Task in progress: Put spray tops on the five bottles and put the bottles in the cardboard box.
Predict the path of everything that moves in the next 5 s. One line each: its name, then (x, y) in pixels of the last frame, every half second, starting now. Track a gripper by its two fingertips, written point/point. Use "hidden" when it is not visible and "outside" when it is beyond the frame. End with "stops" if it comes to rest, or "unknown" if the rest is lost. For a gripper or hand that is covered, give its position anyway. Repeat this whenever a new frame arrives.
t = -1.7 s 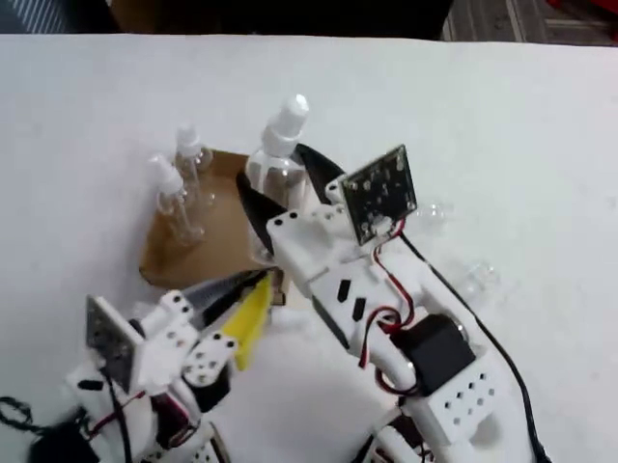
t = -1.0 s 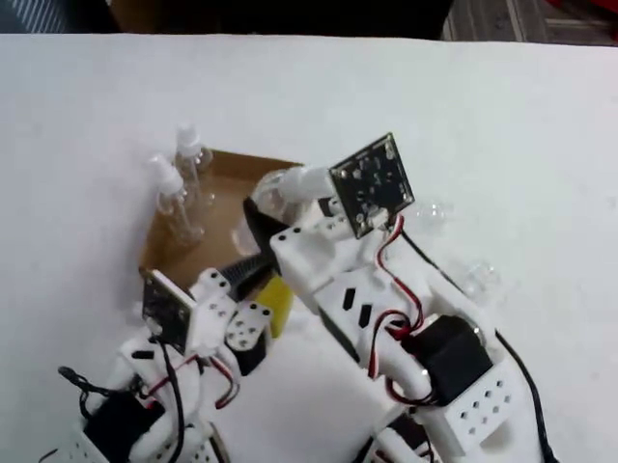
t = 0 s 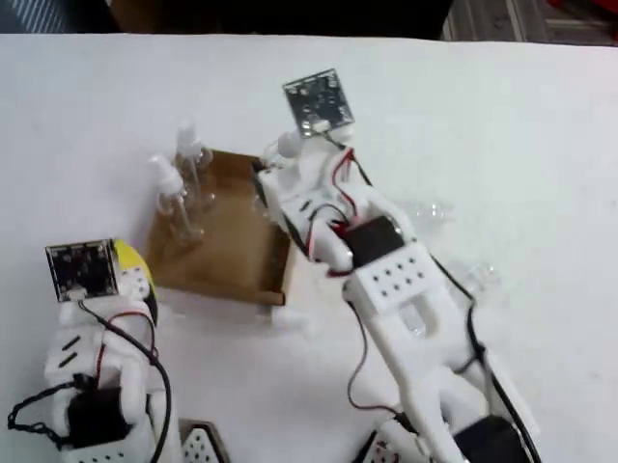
left gripper: (109, 241)/(116, 240) (100, 245)/(107, 244) (92, 248)/(99, 247) (90, 243)/(97, 241) stops
right gripper: (254, 163)/(298, 150) (258, 166)/(300, 153) (262, 169)/(301, 156) (260, 170)/(301, 157) (258, 173)/(297, 159) (258, 173)/(297, 159) (260, 169)/(299, 158) (261, 173)/(311, 159) (262, 175)/(315, 159) (264, 179)/(321, 158) (266, 184)/(328, 157)

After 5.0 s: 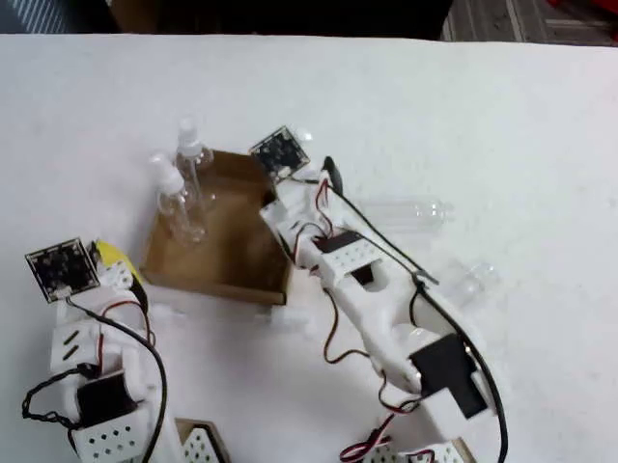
left gripper: (91, 242)/(98, 240) (98, 247)/(105, 245) (105, 252)/(112, 251) (135, 257)/(142, 256) (207, 278)/(212, 282) (238, 306)/(242, 312) (192, 303)/(201, 308) (149, 300)/(173, 305) (135, 302)/(178, 307) (129, 308)/(173, 312) (124, 313)/(174, 319)
right gripper: (266, 184)/(328, 157) (309, 215)/(365, 195) (352, 247)/(403, 233) (402, 275)/(444, 269) (442, 291)/(475, 292) (449, 292)/(478, 296) stops

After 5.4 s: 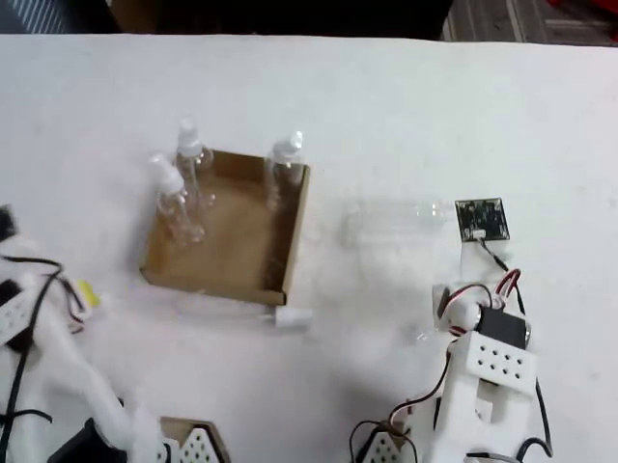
white spray top: (109, 304) (104, 304) (104, 304) (104, 304) (104, 304) (97, 301) (82, 293) (75, 286) (74, 279) (81, 277) (93, 277)
left gripper: (56, 313)/(97, 303) (35, 316)/(78, 307) (66, 309)/(125, 281) (80, 317)/(134, 290) (89, 322)/(114, 303) (79, 315)/(104, 306) (58, 302)/(104, 281) (53, 292)/(102, 268) (63, 283)/(99, 268) (75, 280)/(106, 269) (88, 281)/(118, 271)
right gripper: (449, 292)/(478, 296) (449, 292)/(478, 296) (449, 292)/(478, 296) (449, 292)/(478, 296) (449, 292)/(478, 296) (449, 292)/(478, 296) (448, 292)/(477, 296) (447, 292)/(476, 296) (447, 292)/(476, 296) (460, 300)/(489, 299) (482, 313)/(510, 305)

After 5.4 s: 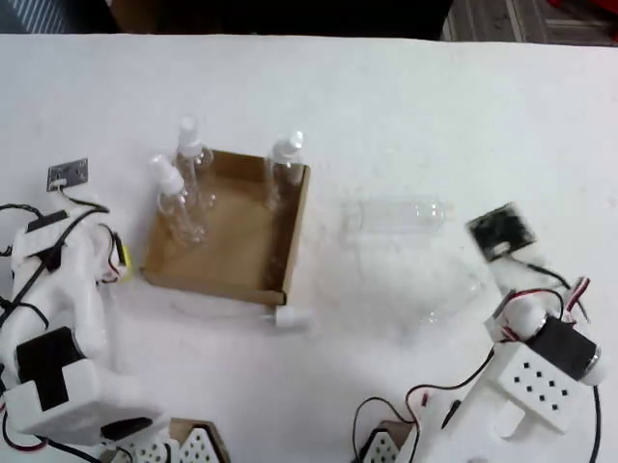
clear plastic bottle: (450, 301) hidden hidden hidden (460, 301) hidden hidden hidden (543, 278) hidden hidden
right gripper: (500, 323)/(526, 309) (478, 322)/(484, 290) (456, 321)/(441, 271) (451, 324)/(425, 280) (458, 313)/(460, 285) (475, 293)/(514, 276) (510, 286)/(549, 273) (526, 287)/(561, 265) (523, 298)/(555, 271) (518, 298)/(552, 274) (518, 294)/(553, 273)

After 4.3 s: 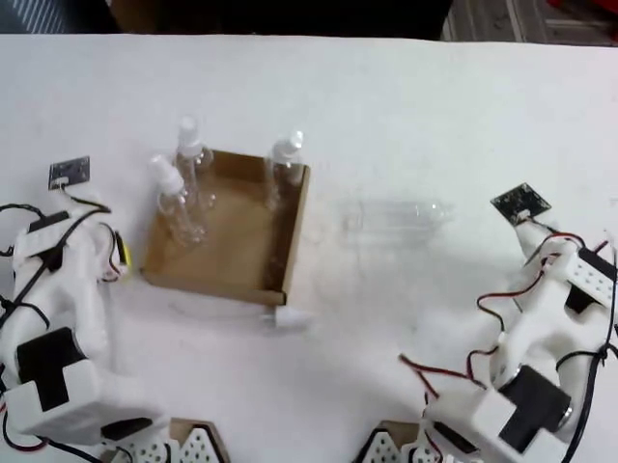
clear plastic bottle: hidden hidden hidden hidden (452, 236) (419, 206) (329, 216) (275, 253) (264, 275) stops
white spray top: (102, 277) (102, 277) (102, 277) (102, 277) (19, 185) hidden (24, 14) (88, 21) (177, 45) (195, 113) (203, 157)
left gripper: (98, 282)/(128, 273) (98, 282)/(128, 273) (98, 282)/(128, 273) (82, 266)/(115, 256) (31, 219)/(66, 207) (1, 145)/(14, 131) (7, 47)/(35, 39) (71, 9)/(121, 1) (155, 29)/(209, 18) (175, 99)/(228, 93) (184, 142)/(234, 141)
right gripper: (519, 300)/(551, 275) (518, 296)/(553, 274) (520, 289)/(557, 274) (506, 281)/(548, 273) (452, 254)/(502, 246) (386, 189)/(441, 177) (295, 196)/(350, 171) (242, 243)/(292, 209) (232, 274)/(274, 237) stops

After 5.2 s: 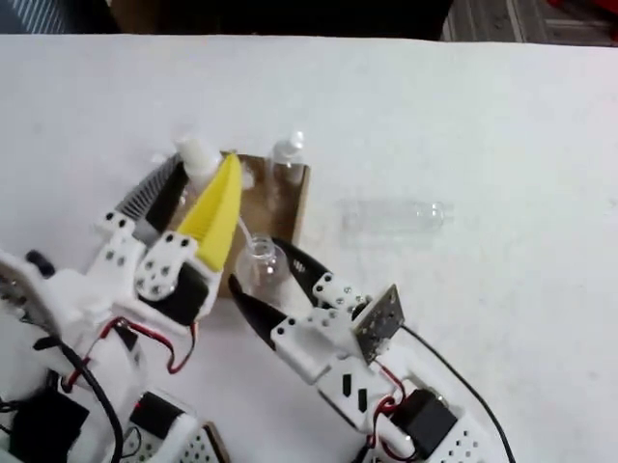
clear plastic bottle: (264, 275) (266, 276) (266, 276) (266, 276) (269, 271) (272, 270) (285, 259) (290, 217) (284, 215) (277, 213) (271, 211)
white spray top: (204, 169) (254, 195) (250, 205) (261, 224) (267, 219) (271, 216) (291, 197) (304, 155) (312, 172) (319, 189) (325, 203)
left gripper: (184, 152)/(234, 152) (239, 192)/(283, 198) (238, 203)/(283, 209) (239, 220)/(300, 247) (208, 222)/(262, 245) (176, 185)/(192, 188) (205, 256)/(214, 257) (271, 307)/(275, 312) (270, 296)/(275, 300) (269, 285)/(275, 288) (267, 276)/(275, 279)
right gripper: (232, 275)/(275, 238) (235, 278)/(281, 242) (236, 280)/(284, 244) (235, 275)/(284, 241) (238, 266)/(288, 234) (242, 263)/(291, 232) (258, 240)/(307, 213) (265, 194)/(315, 173) (264, 197)/(312, 176) (263, 200)/(308, 178) (263, 202)/(305, 180)

